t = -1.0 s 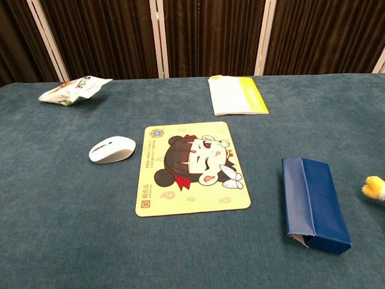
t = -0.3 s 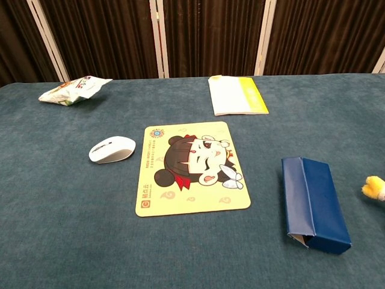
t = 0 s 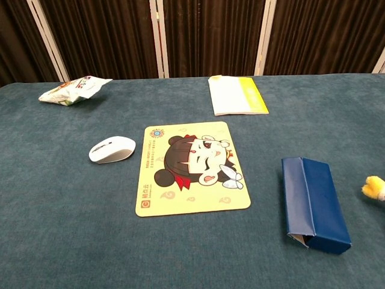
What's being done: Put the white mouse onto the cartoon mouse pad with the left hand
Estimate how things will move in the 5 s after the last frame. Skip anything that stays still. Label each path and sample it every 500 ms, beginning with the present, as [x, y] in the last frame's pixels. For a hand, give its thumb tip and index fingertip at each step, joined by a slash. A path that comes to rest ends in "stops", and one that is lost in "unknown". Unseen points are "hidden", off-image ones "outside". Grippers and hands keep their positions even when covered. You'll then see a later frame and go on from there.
white computer mouse: [112, 150] [112, 150] [112, 150] [112, 150] [112, 150] [112, 150] [113, 149] [122, 144] [147, 133] [167, 143] [175, 158]
left robot hand: outside outside [73, 143]/[89, 111] [96, 154]/[108, 124] [106, 159]/[117, 130] [110, 164]/[120, 135] [112, 165]/[122, 138] [119, 157]/[133, 134] [137, 146]/[162, 126] [153, 152]/[185, 140] [160, 162]/[194, 159]

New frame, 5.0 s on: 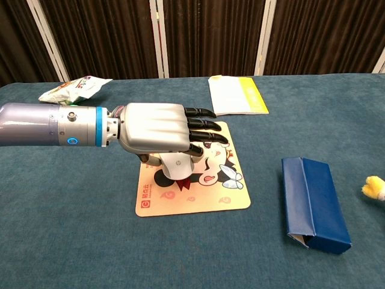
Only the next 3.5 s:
white computer mouse: [176, 159] [187, 175] [191, 181] [196, 181] stops
left robot hand: [160, 163]/[194, 160] [170, 177]/[205, 177] [173, 181]/[214, 181] [177, 179]/[232, 178] [162, 160]/[221, 154] [118, 122]/[174, 92] [57, 101]/[106, 51] outside

